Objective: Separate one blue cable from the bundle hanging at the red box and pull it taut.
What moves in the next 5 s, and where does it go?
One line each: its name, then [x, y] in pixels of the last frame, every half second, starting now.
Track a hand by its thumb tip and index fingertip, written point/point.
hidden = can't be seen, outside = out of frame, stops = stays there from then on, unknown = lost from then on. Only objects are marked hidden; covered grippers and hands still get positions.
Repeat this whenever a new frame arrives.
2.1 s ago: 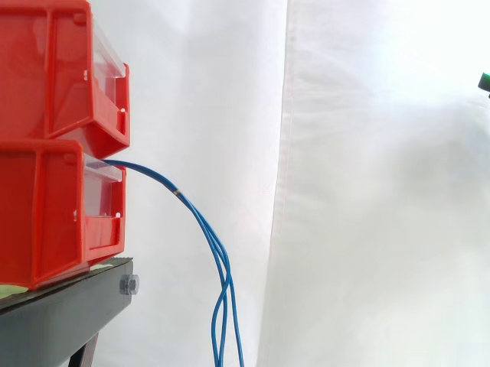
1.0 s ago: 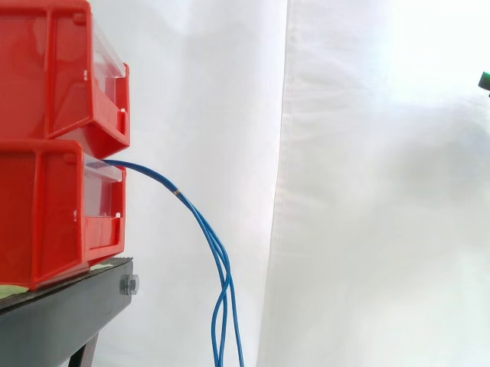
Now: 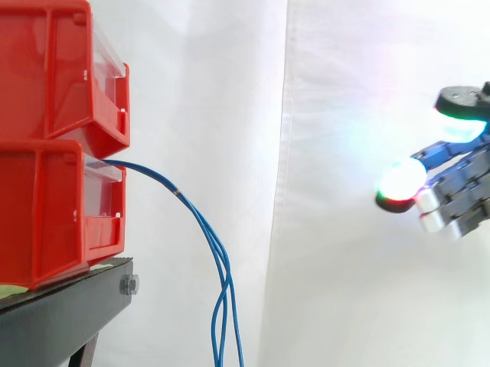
blue cable: [216, 238] [216, 238] [216, 238] [216, 238] [216, 238] [216, 238] [216, 238] [223, 235] [232, 230] [240, 223] [247, 217]
blue cable: [214, 241] [214, 241] [214, 241] [214, 241] [214, 241] [214, 241] [214, 241] [217, 239] [224, 233] [231, 225] [239, 216]
blue cable: [210, 239] [210, 239] [210, 239] [210, 239] [210, 239] [210, 239] [210, 239] [214, 237] [222, 232] [229, 225] [236, 219]
small yellow tie: [177, 192] [177, 192] [177, 192] [177, 192] [177, 192] [177, 192] [177, 191] [177, 188] [181, 185] [189, 183] [197, 180]
five-fingered robot hand: [446, 122]/[394, 187] [358, 166]/[305, 227] [283, 203]/[229, 264] [262, 207]/[203, 274] [248, 187]/[184, 259] [231, 200]/[165, 275] [224, 210]/[158, 287] [230, 199]/[159, 283] [231, 184]/[166, 263] [226, 175]/[176, 240] [221, 167]/[187, 216]

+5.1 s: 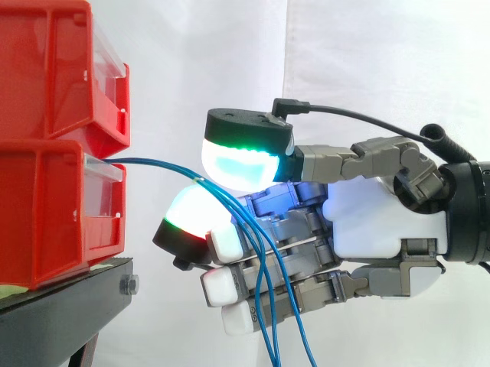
blue cable: [249, 216] [250, 213] [267, 201] [278, 191] [278, 190] [274, 190] [273, 185] [269, 185] [267, 184] [269, 184] [272, 185]
blue cable: [240, 215] [242, 212] [257, 199] [269, 190] [251, 201] [217, 220] [192, 215] [174, 227] [161, 242] [173, 240] [178, 239]
blue cable: [237, 217] [241, 215] [256, 198] [268, 188] [271, 188] [272, 190] [274, 190] [231, 215] [165, 241] [176, 241] [180, 242]
small yellow tie: [198, 180] [201, 177] [203, 160] [203, 147] [204, 145] [207, 145] [213, 154] [195, 207] [169, 263] [190, 264] [198, 265]
five-fingered robot hand: [220, 165]/[189, 212] [216, 160]/[193, 208] [223, 152]/[199, 189] [224, 140]/[199, 175] [229, 138]/[201, 177] [238, 138]/[204, 182] [231, 130]/[210, 182] [241, 139]/[212, 183] [246, 115]/[213, 183] [235, 122]/[216, 183] [230, 129]/[216, 183]

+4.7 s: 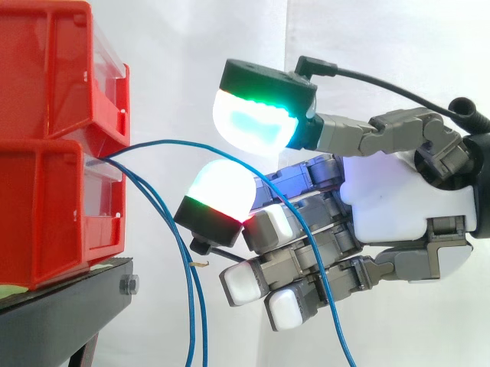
blue cable: [270, 184] [273, 185] [275, 186] [273, 192] [267, 202] [252, 228] [231, 263] [257, 269] [278, 246] [282, 233] [282, 233]
blue cable: [178, 239] [178, 239] [177, 240] [178, 241] [181, 242] [184, 243] [186, 245] [184, 247] stops
small yellow tie: [198, 265] [198, 265] [198, 265] [202, 269] [207, 274] [212, 281] [216, 290] [216, 298] stops
five-fingered robot hand: [231, 125]/[217, 183] [229, 131]/[216, 183] [227, 138]/[215, 182] [231, 152]/[218, 192] [238, 170]/[224, 211] [258, 215]/[246, 256] [288, 279]/[278, 320] [345, 292]/[338, 334] [367, 262]/[356, 304] [371, 246]/[356, 288] [371, 247]/[356, 288]

